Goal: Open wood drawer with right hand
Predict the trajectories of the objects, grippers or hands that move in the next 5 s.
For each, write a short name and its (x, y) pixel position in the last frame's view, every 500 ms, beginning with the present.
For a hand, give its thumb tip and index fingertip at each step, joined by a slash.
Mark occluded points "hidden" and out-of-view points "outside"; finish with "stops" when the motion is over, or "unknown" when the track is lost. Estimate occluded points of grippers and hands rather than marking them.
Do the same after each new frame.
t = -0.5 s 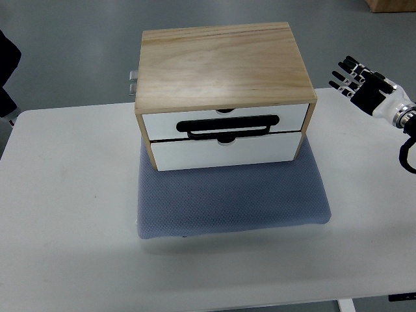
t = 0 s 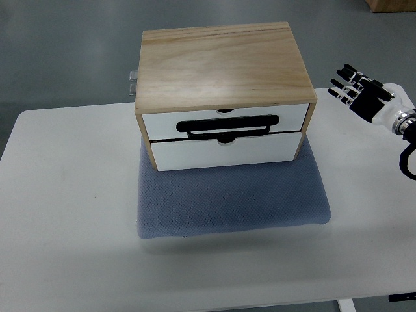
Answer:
right robot hand: (338, 72)/(345, 65) (351, 68)/(360, 57) (364, 64)/(374, 50) (375, 59)/(383, 38) (374, 55)/(367, 13) (338, 90)/(299, 24) (276, 156)/(216, 91) (261, 167)/(208, 111) (266, 164)/(220, 113) (270, 170)/(227, 120) (271, 181)/(227, 131)

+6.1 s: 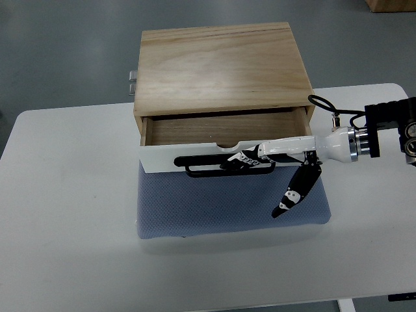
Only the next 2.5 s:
right robot hand: (273, 216)/(220, 166) (286, 216)/(229, 164) (299, 216)/(237, 162) (314, 194)/(253, 137) (343, 97)/(304, 40) (378, 44)/(358, 16)

